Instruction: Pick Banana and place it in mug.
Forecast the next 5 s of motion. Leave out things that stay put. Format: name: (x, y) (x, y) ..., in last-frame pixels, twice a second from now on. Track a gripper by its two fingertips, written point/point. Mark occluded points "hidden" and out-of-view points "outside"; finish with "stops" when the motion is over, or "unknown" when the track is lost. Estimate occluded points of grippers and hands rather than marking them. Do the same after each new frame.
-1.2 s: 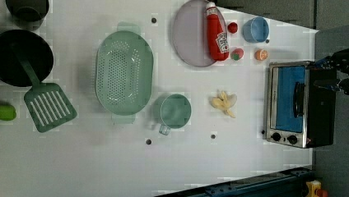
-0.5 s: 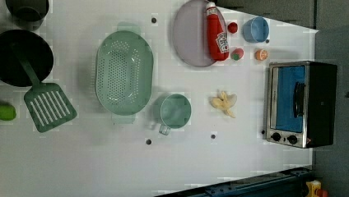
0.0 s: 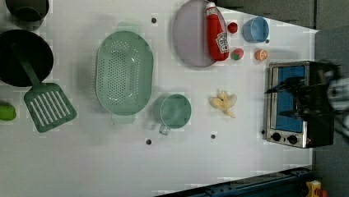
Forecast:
peeled toy banana: (224, 103) (224, 103) (224, 103) (224, 103) (234, 104) (258, 107) (308, 92) (264, 101) (220, 110) (178, 119) (176, 115)
black robot gripper: (264, 93)/(278, 114) (238, 98)/(251, 116) (226, 95)/(237, 113) (216, 99)/(225, 112) (225, 101)/(232, 110) (251, 104)/(257, 114) (300, 89)/(306, 102) (257, 98)/(263, 111) (215, 106)/(220, 119) (174, 114)/(180, 127) (177, 107)/(185, 124)

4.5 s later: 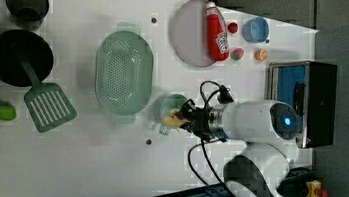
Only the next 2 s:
peeled toy banana: (178, 119) (176, 115) (174, 112) stops
black robot gripper: (174, 114)/(179, 127) (177, 107)/(185, 124) (181, 100)/(190, 122) (217, 90)/(225, 116) (296, 77)/(299, 107)

